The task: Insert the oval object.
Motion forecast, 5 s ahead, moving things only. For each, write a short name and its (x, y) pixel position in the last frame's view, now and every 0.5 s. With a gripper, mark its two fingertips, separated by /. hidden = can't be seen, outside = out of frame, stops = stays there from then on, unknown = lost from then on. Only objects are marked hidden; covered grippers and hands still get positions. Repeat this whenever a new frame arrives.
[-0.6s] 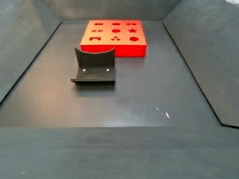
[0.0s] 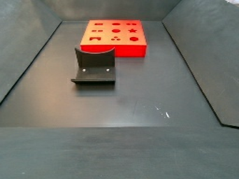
yellow oval peg: hidden hidden hidden (121, 1) (118, 2) (113, 7) (113, 9) (115, 10) (116, 12) (115, 16) (116, 21)
robot gripper: outside outside outside outside outside (113, 5)/(113, 2) (113, 7)/(113, 4) (115, 8)/(115, 6) (116, 9)/(116, 7) (115, 14)/(115, 12) (116, 19)/(116, 17)

